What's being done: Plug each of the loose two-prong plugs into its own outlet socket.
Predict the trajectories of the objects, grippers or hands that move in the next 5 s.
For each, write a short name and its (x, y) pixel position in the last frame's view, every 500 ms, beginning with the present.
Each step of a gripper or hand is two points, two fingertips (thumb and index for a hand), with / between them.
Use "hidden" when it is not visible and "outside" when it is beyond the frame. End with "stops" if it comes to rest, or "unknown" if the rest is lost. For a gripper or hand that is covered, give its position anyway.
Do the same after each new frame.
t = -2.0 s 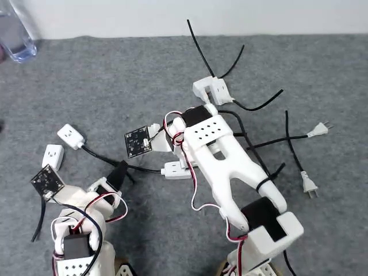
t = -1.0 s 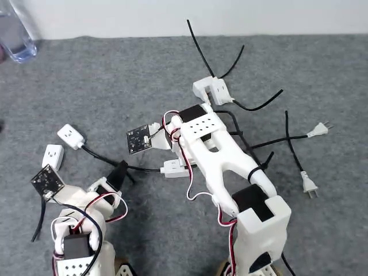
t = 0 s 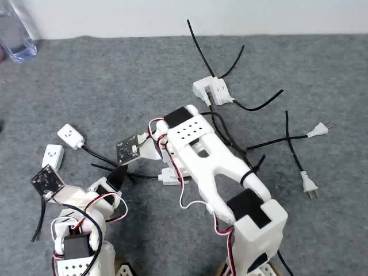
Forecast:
white outlet socket with black cord: (173, 176) (173, 177) (173, 167) (171, 143) hidden hidden hidden hidden hidden (201, 117) (201, 117)
white two-prong plug with black cord: (183, 174) hidden hidden hidden hidden hidden hidden hidden hidden (212, 124) (212, 124)
joined white plug and socket with black cords: (220, 92) (220, 92) (220, 92) (220, 92) (220, 92) (220, 92) hidden hidden (226, 103) hidden (226, 103)
right gripper: (184, 177)/(181, 168) (181, 179)/(178, 169) (181, 170)/(178, 161) (180, 146)/(177, 137) (201, 114)/(204, 107) (221, 82)/(230, 78) (221, 89)/(229, 85) (223, 90)/(232, 85) (217, 100)/(228, 95) (220, 139)/(232, 132) (248, 185)/(258, 178)
human hand: outside outside outside outside outside (224, 274)/(236, 260) (213, 269)/(232, 246) outside outside outside outside

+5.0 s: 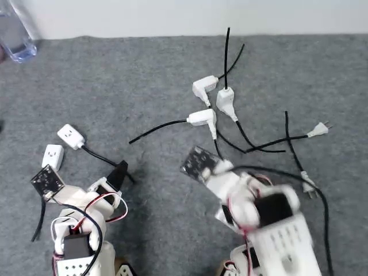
white outlet socket with black cord: (71, 137) (71, 137) (71, 137) (71, 137) (71, 137) (71, 137) (71, 137) (71, 137) (71, 137) (71, 137) (66, 131)
white outlet socket with black cord: (52, 158) (52, 158) (52, 158) (52, 158) (52, 158) (52, 158) (52, 158) (50, 159) (47, 161) stops
left gripper: (122, 161)/(127, 164) (99, 158)/(103, 160) (75, 168)/(80, 170) (67, 171)/(81, 166) (59, 173)/(82, 163) (48, 158)/(84, 153) (57, 140)/(94, 128) (59, 140)/(94, 124) (59, 145)/(90, 125) (60, 143)/(86, 127) (59, 133)/(77, 129)
right gripper: (248, 185)/(258, 178) (238, 178)/(244, 177) (237, 176)/(243, 176) (237, 173)/(243, 172) (238, 170)/(243, 168) stops

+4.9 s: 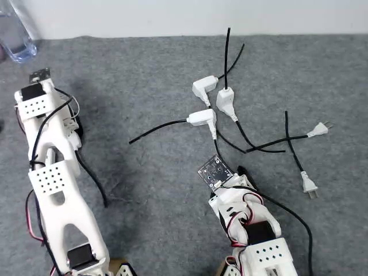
white outlet socket with black cord: (70, 138) (51, 105) hidden hidden hidden (159, 198) (158, 199) (157, 199) stops
left gripper: (62, 140)/(80, 135) (45, 106)/(65, 103) (98, 149)/(107, 157) (143, 184)/(143, 200) (153, 186)/(154, 203) (158, 187)/(162, 219) (157, 188)/(163, 226) (154, 190)/(162, 221) (152, 191)/(160, 216) (149, 192)/(154, 225) (148, 194)/(153, 230)
right gripper: (238, 169)/(243, 167) (238, 169)/(243, 167) (246, 164)/(251, 163) (254, 160)/(259, 159) (258, 160)/(263, 159) stops

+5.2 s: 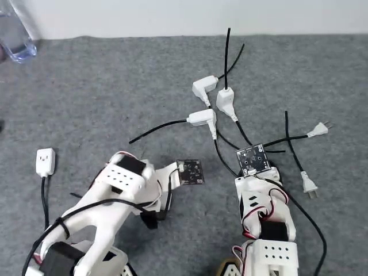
white outlet socket with black cord: (156, 202) (158, 211) (149, 193) (153, 196) (156, 200) (159, 203) (156, 203) (155, 201) (148, 194) (145, 190) hidden
left gripper: (149, 194)/(154, 229) (158, 200)/(162, 229) (150, 179)/(162, 200) (153, 184)/(168, 207) (155, 188)/(175, 215) (156, 193)/(179, 221) (148, 195)/(171, 223) (147, 194)/(171, 220) (142, 187)/(159, 207) (142, 183)/(153, 200) (154, 182)/(158, 200)

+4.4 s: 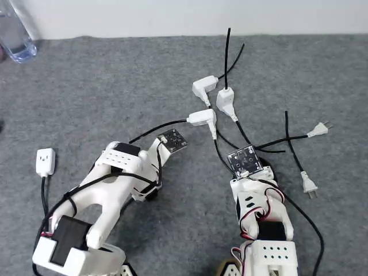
white outlet socket with black cord: (145, 190) hidden hidden (167, 191) (167, 193) (175, 193) (170, 201) (170, 189) (172, 191) (171, 199) (168, 205)
left gripper: (139, 183)/(152, 200) (151, 183)/(157, 200) (163, 182)/(162, 201) (167, 183)/(165, 202) (167, 184)/(168, 208) (175, 185)/(179, 208) (168, 192)/(173, 216) (167, 180)/(171, 202) (165, 174)/(168, 188) (163, 178)/(166, 190) (161, 189)/(164, 203)

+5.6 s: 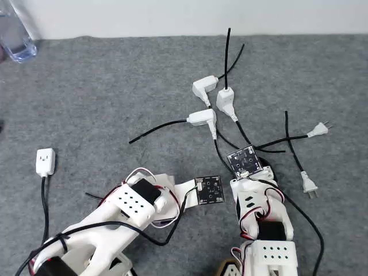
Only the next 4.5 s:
white outlet socket with black cord: (162, 212) (167, 205) (170, 196) (163, 192) (163, 192) (163, 193) (161, 197) (161, 190) (162, 185) (163, 181)
left gripper: (160, 206)/(162, 223) (164, 198)/(166, 214) (167, 188)/(168, 206) (158, 183)/(157, 207) (155, 183)/(153, 214) (158, 185)/(158, 217) (159, 187)/(161, 219) (158, 180)/(161, 202) (159, 176)/(163, 196) (160, 173)/(166, 193)

